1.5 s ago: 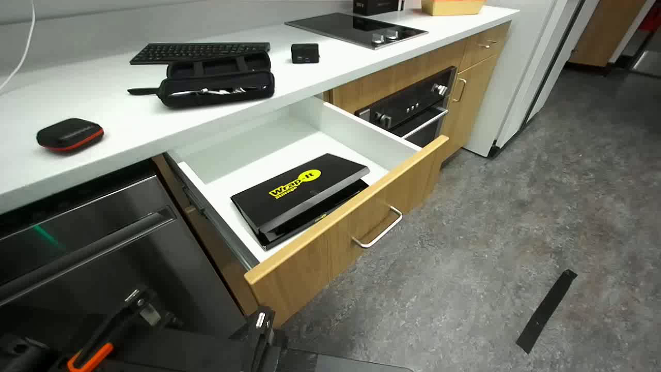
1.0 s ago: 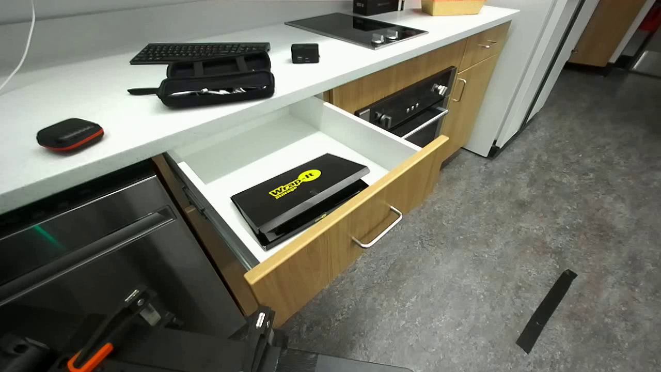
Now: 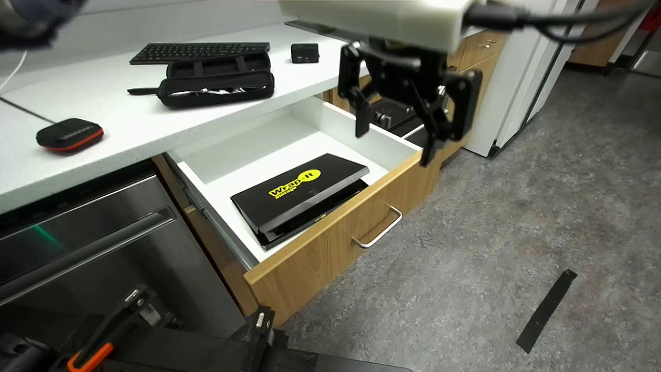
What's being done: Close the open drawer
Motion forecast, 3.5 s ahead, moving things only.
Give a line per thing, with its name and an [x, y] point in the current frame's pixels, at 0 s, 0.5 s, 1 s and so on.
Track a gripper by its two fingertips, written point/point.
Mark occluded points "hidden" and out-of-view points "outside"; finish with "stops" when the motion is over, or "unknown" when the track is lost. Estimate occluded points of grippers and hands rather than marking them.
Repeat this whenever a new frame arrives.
wooden drawer with metal handle: [313, 203] [313, 203] [313, 203] [310, 200] [299, 193] [282, 184] [264, 175] [255, 170]
black box with yellow logo: [299, 198] [299, 198] [299, 198] [297, 196] [286, 187] [267, 172] [248, 156] [239, 148]
black robot gripper: [359, 135]/[424, 165] [376, 168]/[434, 199] [404, 174]/[455, 205] [418, 205]/[457, 238] [399, 207]/[425, 238] [375, 190]/[398, 219] [351, 172]/[372, 199] [339, 163]/[357, 189]

